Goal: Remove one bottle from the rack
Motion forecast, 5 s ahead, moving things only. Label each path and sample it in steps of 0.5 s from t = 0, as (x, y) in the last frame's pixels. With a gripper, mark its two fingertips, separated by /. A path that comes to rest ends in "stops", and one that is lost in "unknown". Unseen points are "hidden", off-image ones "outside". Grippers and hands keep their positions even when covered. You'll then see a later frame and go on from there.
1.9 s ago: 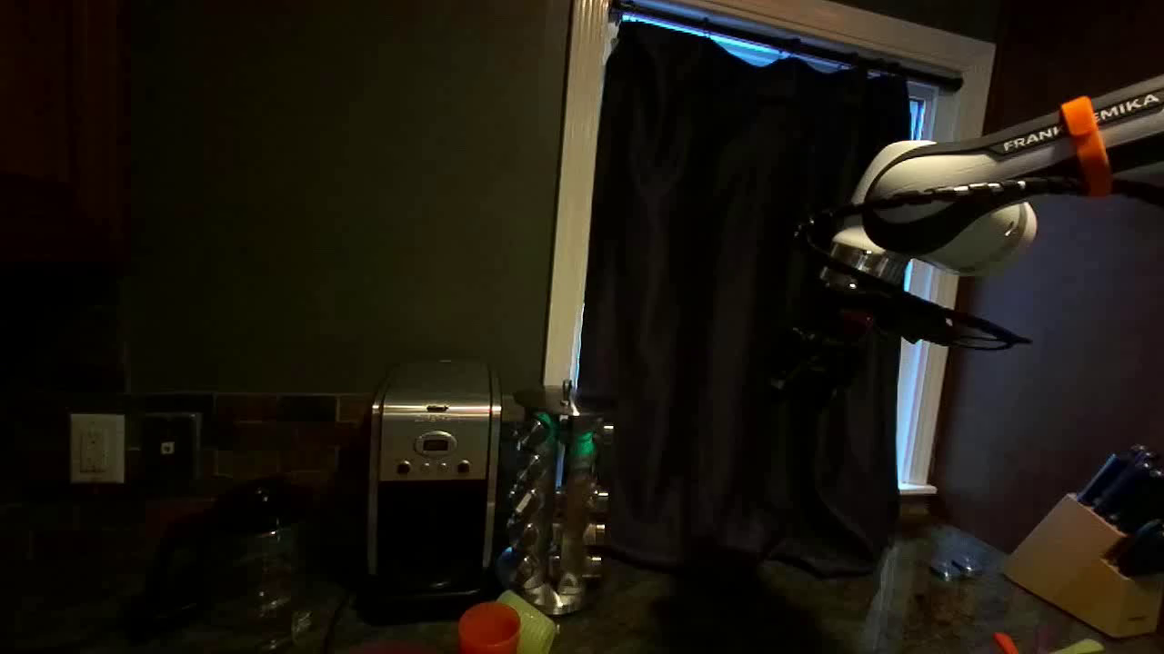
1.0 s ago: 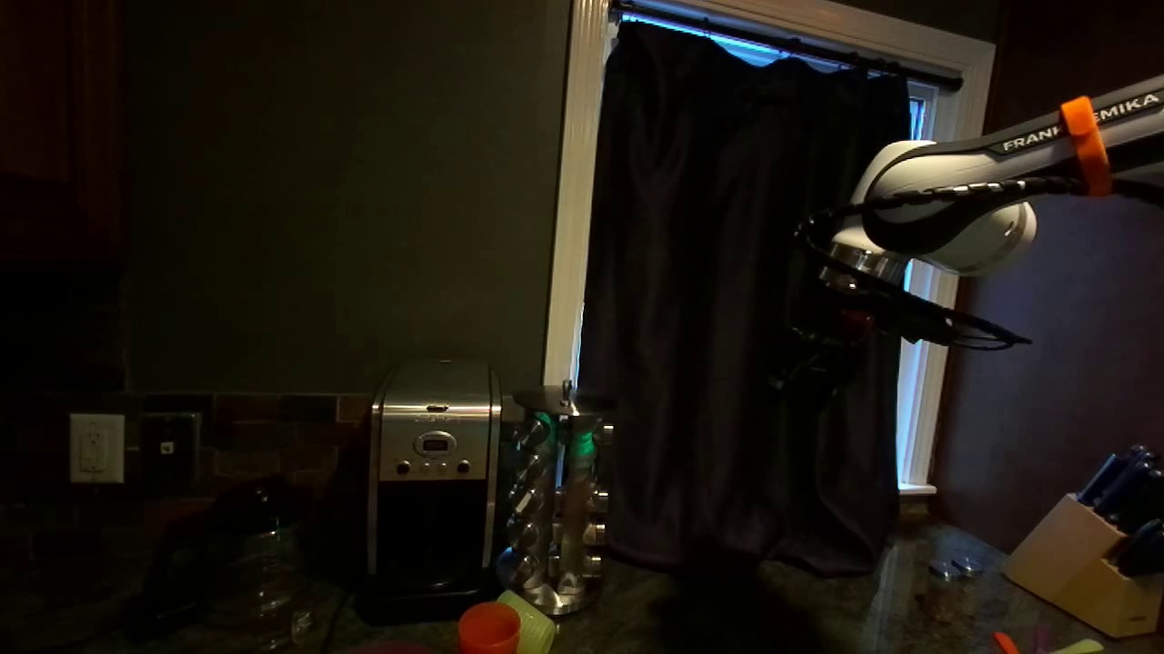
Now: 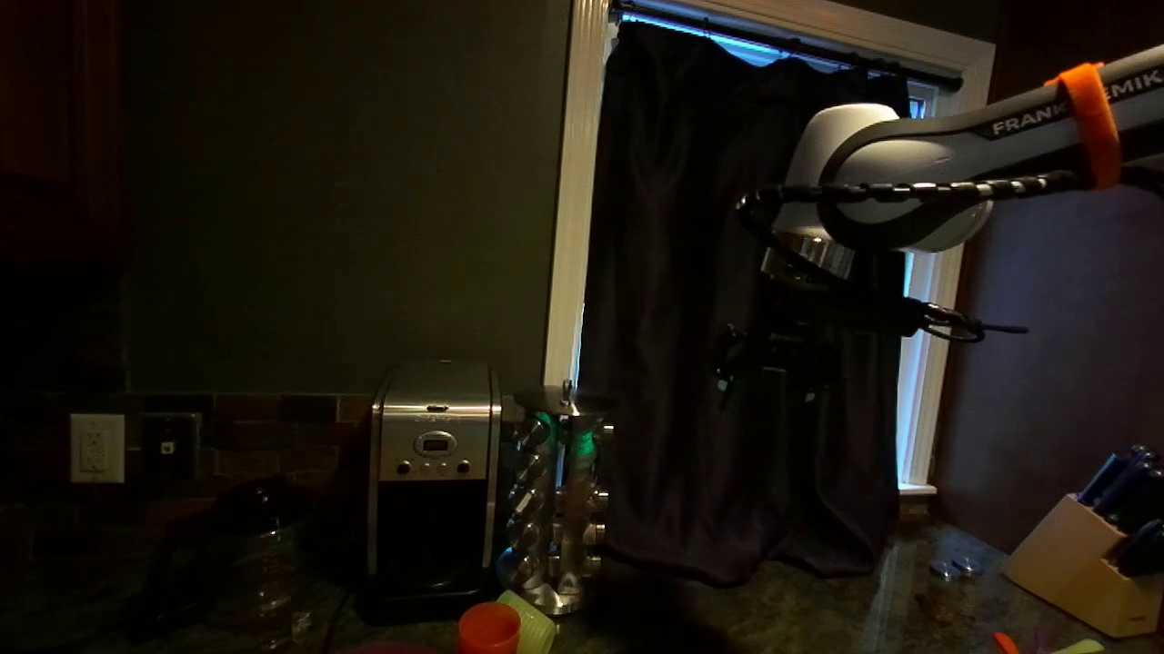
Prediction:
gripper: (790, 416)/(725, 409) (739, 409)/(669, 400) (698, 433)/(623, 427) (661, 460)/(584, 458) (656, 458)/(579, 455) (655, 454)/(580, 452) (608, 470)/(536, 467) (570, 497)/(502, 488) (549, 485)/(486, 474) (550, 466)/(489, 461) (554, 475)/(495, 472)

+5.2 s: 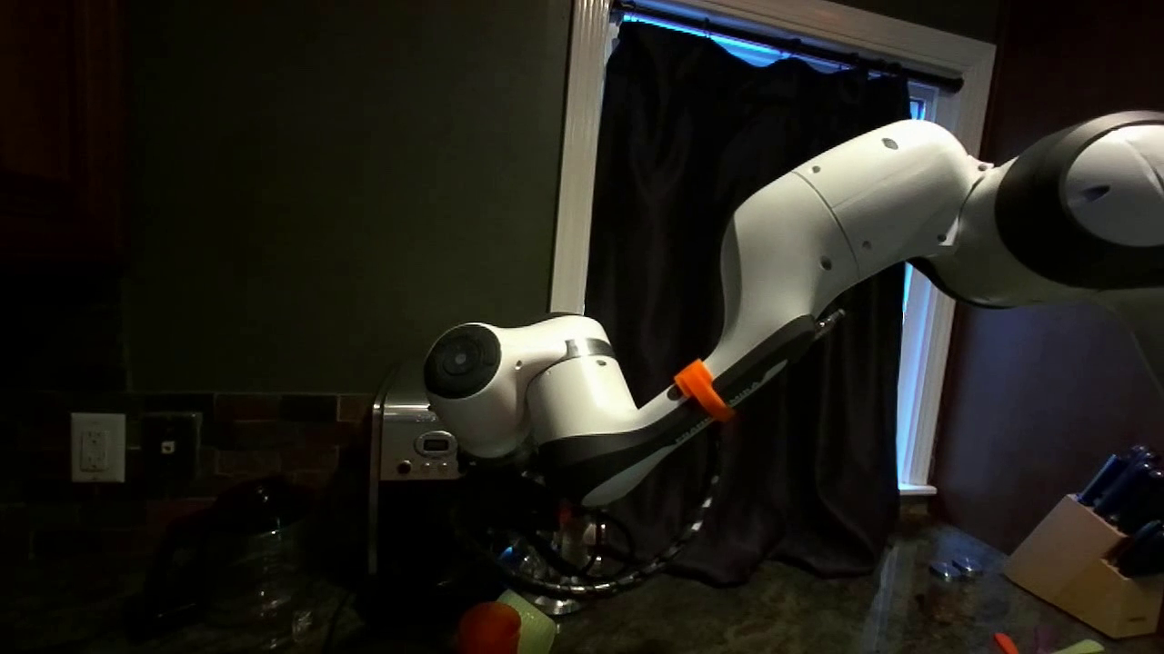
gripper: (553, 471)/(495, 468) (557, 468)/(500, 465) (560, 471)/(505, 468) stops

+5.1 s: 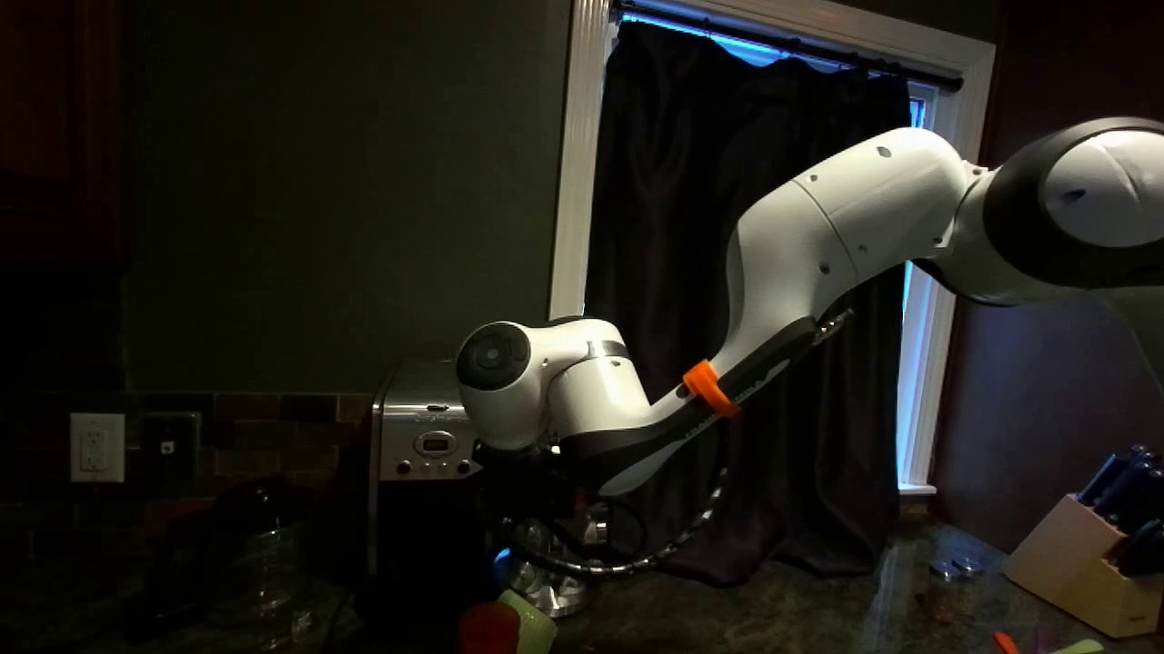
steel spice rack with jars: (555, 505) (555, 508) (555, 510) (555, 512) (555, 515) (558, 520) (560, 525) (560, 528) stops

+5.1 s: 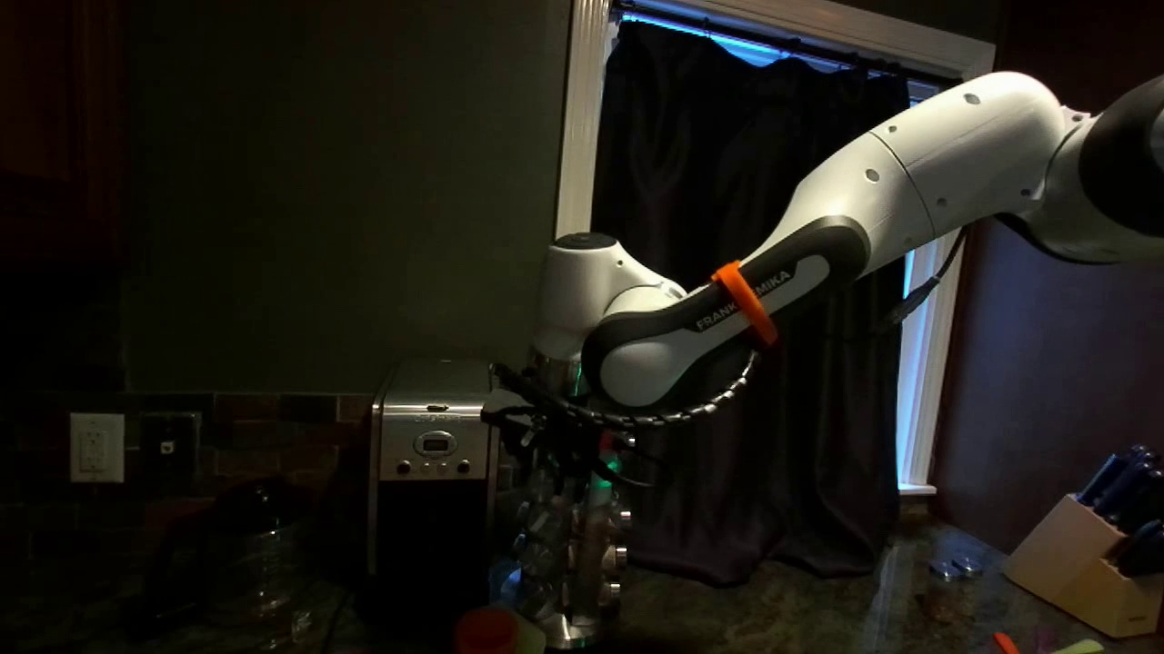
steel spice rack with jars: (566, 536) (564, 542) (561, 547) (557, 549) (554, 550) stops
light green cup: (513, 636) (502, 639) (492, 641) (486, 641) stops
gripper: (559, 488)/(529, 478) (559, 488)/(530, 476) (549, 485)/(521, 471) (546, 487)/(518, 472) (540, 494)/(510, 481) (541, 486)/(511, 474) (535, 500)/(503, 490) (547, 491)/(517, 482) (560, 475)/(531, 467) (551, 485)/(521, 478) (543, 499)/(511, 493)

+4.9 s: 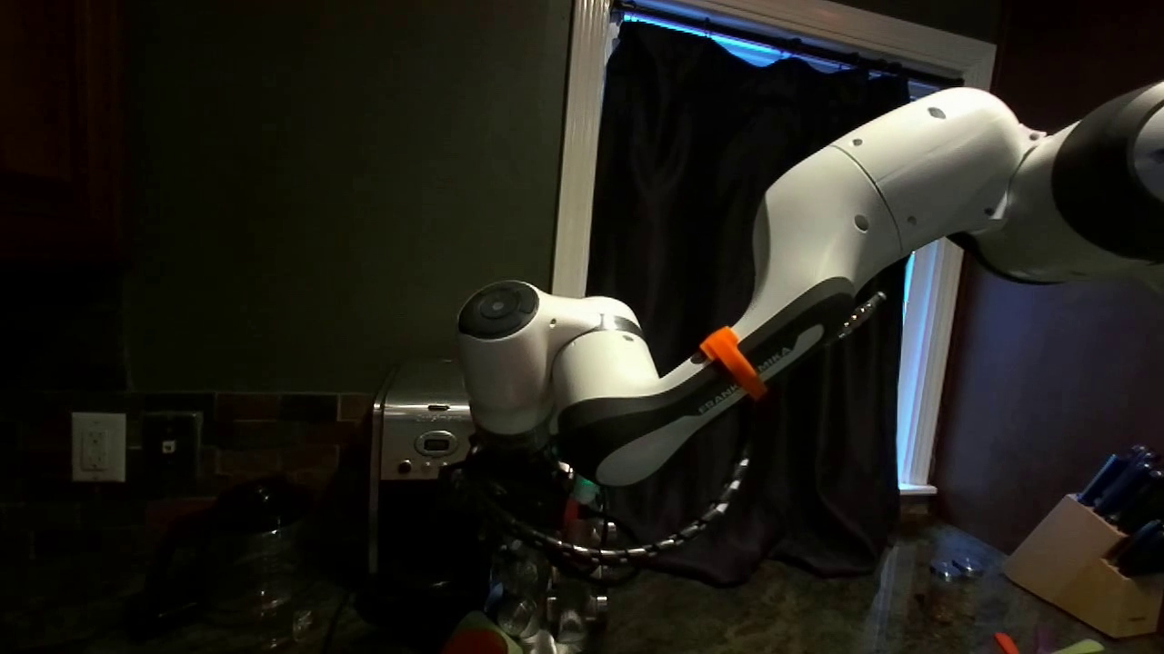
gripper: (543, 497)/(512, 491) (548, 500)/(516, 496) (541, 503)/(507, 502) (541, 510)/(506, 509) (544, 509)/(508, 509) (543, 510)/(508, 506) (542, 511)/(507, 504) (542, 510)/(508, 501) (540, 518)/(504, 510) (510, 457)/(472, 445) (527, 461)/(480, 449)

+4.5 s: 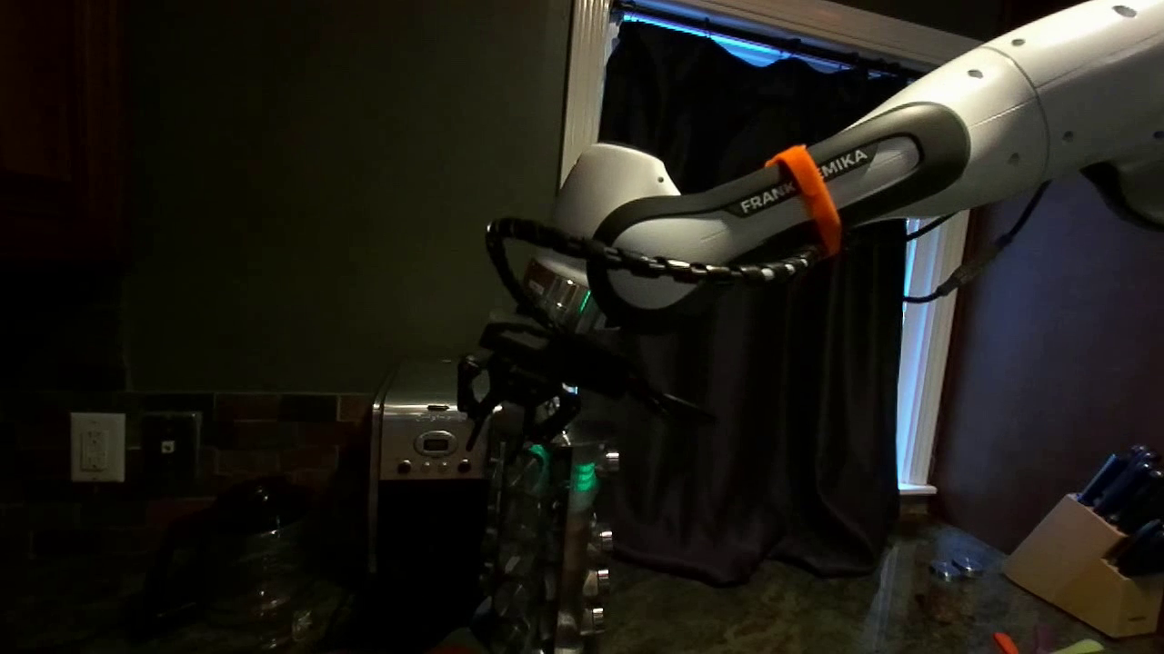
gripper: (510, 460)/(473, 447) (522, 459)/(478, 446) (581, 468)/(505, 463) (557, 503)/(481, 496) (567, 537)/(494, 534) (562, 536)/(490, 528) (553, 533)/(484, 524) (529, 536)/(493, 532) stops

